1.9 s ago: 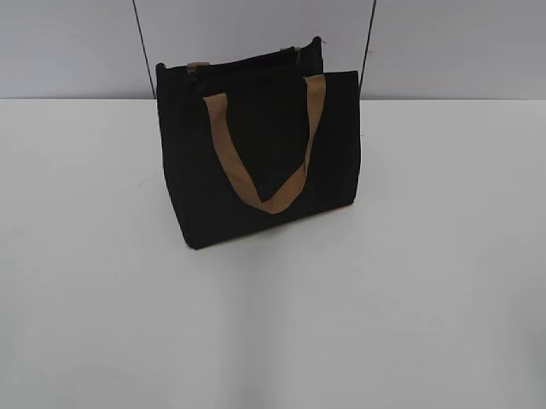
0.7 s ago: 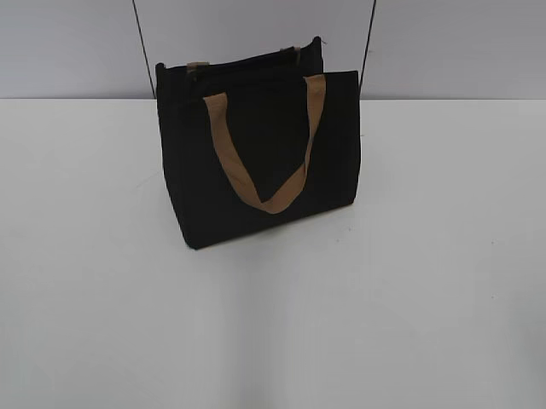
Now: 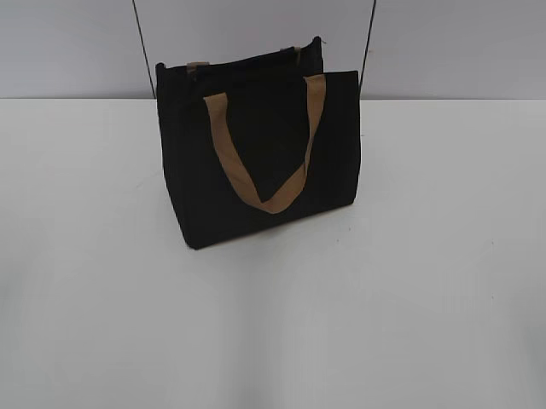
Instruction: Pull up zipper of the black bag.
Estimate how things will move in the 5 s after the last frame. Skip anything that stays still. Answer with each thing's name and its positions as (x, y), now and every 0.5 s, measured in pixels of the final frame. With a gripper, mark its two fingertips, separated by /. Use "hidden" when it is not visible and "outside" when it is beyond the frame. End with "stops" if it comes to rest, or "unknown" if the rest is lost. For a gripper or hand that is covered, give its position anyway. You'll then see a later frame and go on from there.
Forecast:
robot's left gripper: outside outside (8, 120)/(47, 123) (103, 190)/(132, 197) (142, 177)/(168, 186) (165, 165)/(189, 176) (174, 167)/(192, 175) (181, 166)/(191, 170) (186, 169)/(188, 169) (172, 154)/(173, 155) (140, 87)/(142, 87)

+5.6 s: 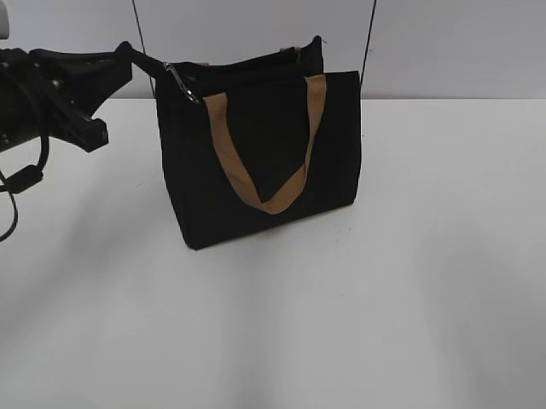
robot's left gripper: (123, 65)/(125, 66) (124, 51)/(125, 52) (122, 49)/(123, 50) (122, 48)/(123, 49) (121, 48)/(123, 48) (120, 46)/(122, 47) (118, 44)/(119, 45) (117, 42)/(119, 43) (115, 38)/(116, 39) (104, 38)/(105, 38) (99, 43)/(101, 43)
robot's right gripper: outside (481, 128)/(498, 111) (325, 84)/(347, 63) (220, 66)/(242, 49) (201, 89)/(222, 74) (182, 99)/(203, 84) (189, 92)/(201, 84) (196, 87)/(197, 86) (208, 82)/(208, 82) (249, 80)/(249, 80) (288, 66)/(288, 66)

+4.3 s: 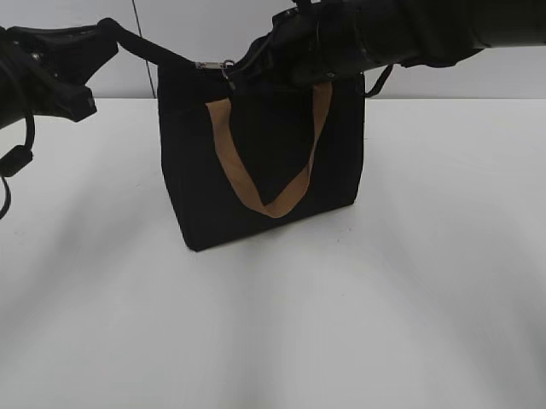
robot's left gripper: (105, 37)/(107, 38) (103, 44)/(104, 45) (97, 51)/(99, 51) (97, 53)/(99, 53) (98, 54)/(100, 54) (98, 52)/(100, 52) (99, 53)/(101, 53) (99, 60)/(102, 61) (77, 93)/(116, 96) (30, 146)/(75, 143) outside/(18, 210)
robot's right gripper: (238, 77)/(238, 77) (277, 69)/(277, 69) (295, 62)/(295, 62) (344, 36)/(344, 36) (353, 37)/(353, 37) (350, 46)/(350, 46) (347, 49)/(350, 49) (332, 61)/(354, 58) (356, 66)/(379, 56) (433, 114)/(462, 103) (485, 130)/(516, 118)

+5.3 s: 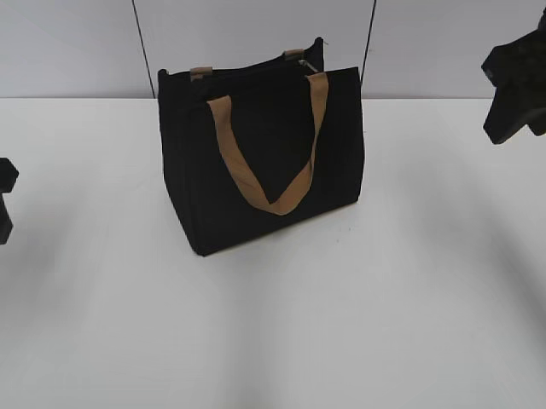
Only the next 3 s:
robot's left gripper: outside/(8, 232) outside outside outside stops
robot's right gripper: (496, 137)/(533, 130) outside outside outside stops

